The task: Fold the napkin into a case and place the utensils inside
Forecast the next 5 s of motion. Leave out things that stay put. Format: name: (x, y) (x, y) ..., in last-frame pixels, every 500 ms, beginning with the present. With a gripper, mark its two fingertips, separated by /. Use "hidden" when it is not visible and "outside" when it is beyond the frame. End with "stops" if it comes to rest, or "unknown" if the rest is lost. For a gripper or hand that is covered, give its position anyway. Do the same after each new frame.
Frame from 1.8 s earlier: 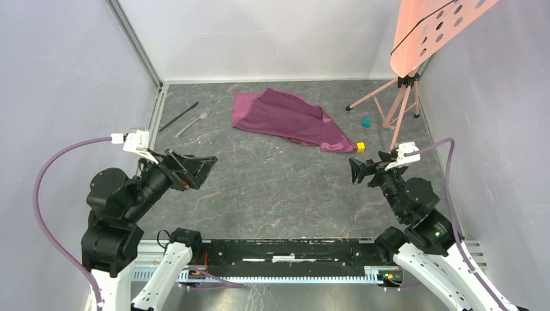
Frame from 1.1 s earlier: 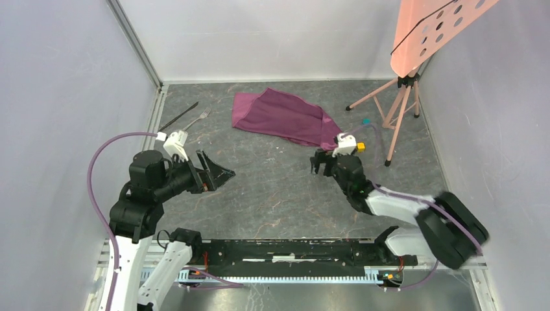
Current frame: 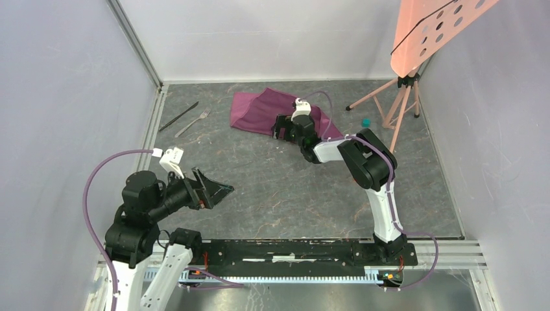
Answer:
purple cloth napkin: (288, 119) (269, 150) (277, 164) (283, 175) (281, 176) (269, 181) (264, 181) stops
robot's left gripper: (216, 185)/(233, 186) (212, 190)/(229, 191) (219, 187)/(235, 183) (244, 181)/(261, 173) (246, 185)/(264, 175) (234, 199)/(251, 189) (233, 183)/(250, 175) (230, 174)/(248, 167) (225, 176)/(246, 167) (229, 150)/(244, 148) (230, 150)/(243, 148)
robot's right gripper: (273, 128)/(291, 127) (259, 168)/(274, 159) (280, 205)/(290, 190) (303, 199)/(320, 186) (308, 198)/(323, 189) (293, 201)/(307, 188) (308, 212)/(321, 205) (309, 213)/(319, 209) (319, 207)/(319, 207) (319, 202)/(319, 202) (318, 202)/(318, 202)

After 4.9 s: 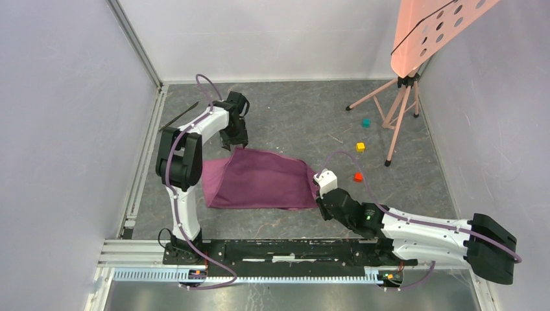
purple cloth napkin: (260, 180) (260, 180) (260, 157) (260, 134) (244, 162) (258, 171) (270, 167) stops
robot's left gripper: (231, 149)/(243, 147) (233, 149)/(241, 147) (236, 141)/(236, 141) (187, 104)/(187, 104) (132, 103)/(132, 103) (209, 101)/(209, 101) (205, 100)/(227, 96) (231, 173)/(251, 165) (230, 192)/(248, 183) (232, 186)/(249, 175) (229, 169)/(247, 160)
robot's right gripper: (318, 202)/(318, 202) (320, 201)/(320, 201) (323, 187)/(323, 187) (321, 138)/(321, 138) (327, 120)/(327, 120) (335, 114)/(335, 114) (312, 103)/(332, 93) (306, 156)/(325, 148) (312, 157)/(332, 150) (316, 154)/(335, 148) (304, 174)/(326, 163)

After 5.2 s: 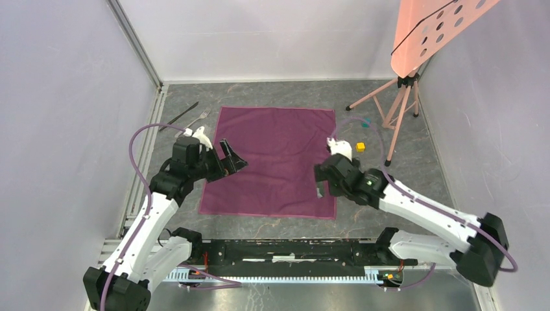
robot's left gripper: (228, 170)/(246, 163) (227, 172)/(245, 166) (225, 175)/(244, 170) (226, 174)/(244, 169) (227, 173)/(245, 168) (227, 173)/(245, 168) (227, 173)/(245, 168) (220, 184)/(241, 176) (220, 217)/(234, 207) (215, 218)/(223, 210) (215, 219)/(222, 211)
robot's right gripper: (321, 187)/(345, 182) (325, 204)/(344, 209) (330, 214)/(341, 218) (330, 215)/(339, 219) (330, 212)/(339, 216) (330, 214)/(339, 218) (332, 216)/(332, 216) (341, 199)/(341, 199) (345, 189)/(345, 189) stops

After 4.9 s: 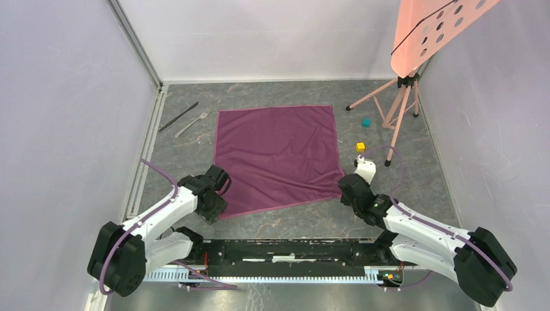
purple cloth napkin: (275, 159) (275, 159) (276, 156) (245, 158) (249, 175) (268, 165) (271, 154) (268, 150) (264, 158) (263, 161) (263, 162)
robot's left gripper: (215, 219)/(221, 211) (217, 217)/(220, 213) (218, 205)/(218, 205) (168, 134)/(168, 134) (153, 108)/(153, 108) (216, 99)/(216, 99) (219, 96)/(219, 96) (214, 129)/(214, 129) (206, 151)/(206, 151) (197, 161)/(197, 161) (201, 179)/(201, 179)
robot's right gripper: (346, 191)/(346, 191) (347, 192)/(347, 192) (342, 189)/(342, 189) (327, 152)/(327, 152) (342, 124)/(342, 124) (348, 128)/(348, 128) (334, 120)/(334, 120) (321, 150)/(321, 150) (315, 168)/(315, 168) (316, 182)/(316, 182) (325, 176)/(325, 176)

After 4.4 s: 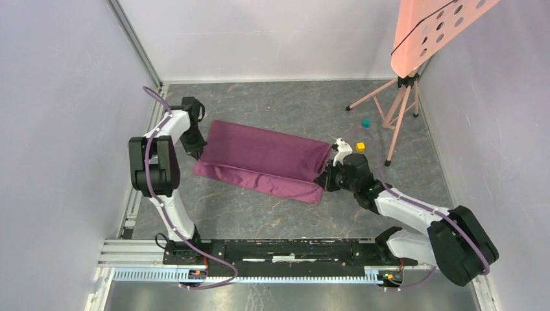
robot's left gripper: (197, 159)/(197, 159) (201, 177)/(201, 177) (198, 178)/(198, 178) (195, 176)/(195, 176) (195, 179)/(195, 179) (196, 184)/(196, 184) (195, 181)/(195, 181) (182, 182)/(195, 176) (200, 182)/(216, 174) (196, 187)/(213, 178) (201, 177)/(219, 166)
robot's right gripper: (315, 179)/(315, 179) (324, 178)/(324, 178) (319, 177)/(319, 177) (320, 178)/(320, 178) (320, 180)/(320, 180) (321, 191)/(321, 191) (318, 187)/(318, 187) (317, 195)/(322, 193) (310, 193)/(316, 190) (319, 201)/(325, 198) (309, 192)/(315, 190)

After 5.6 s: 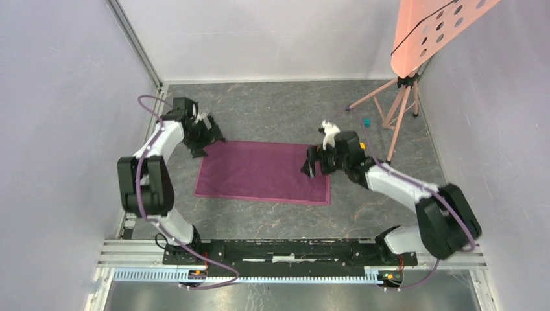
purple cloth napkin: (264, 172) (264, 172) (264, 172) (264, 172) (263, 172) (263, 172) (264, 172) (265, 172) (268, 173) (274, 176) (277, 176)
robot's left gripper: (209, 154)/(226, 142) (214, 145)/(229, 132) (211, 143)/(225, 129) (211, 140)/(225, 126) (210, 143)/(225, 130) (207, 143)/(222, 129) (213, 117)/(233, 109) (218, 112)/(238, 106) (218, 113)/(238, 106) (218, 121)/(238, 115) (231, 183)/(248, 174)
robot's right gripper: (302, 169)/(319, 163) (300, 151)/(315, 150) (309, 151)/(325, 149) (305, 165)/(321, 162) (306, 151)/(321, 150) (314, 153)/(331, 150) (307, 170)/(326, 165) (300, 176)/(319, 175) (300, 189)/(317, 187) (312, 196)/(330, 188) (315, 169)/(334, 162)

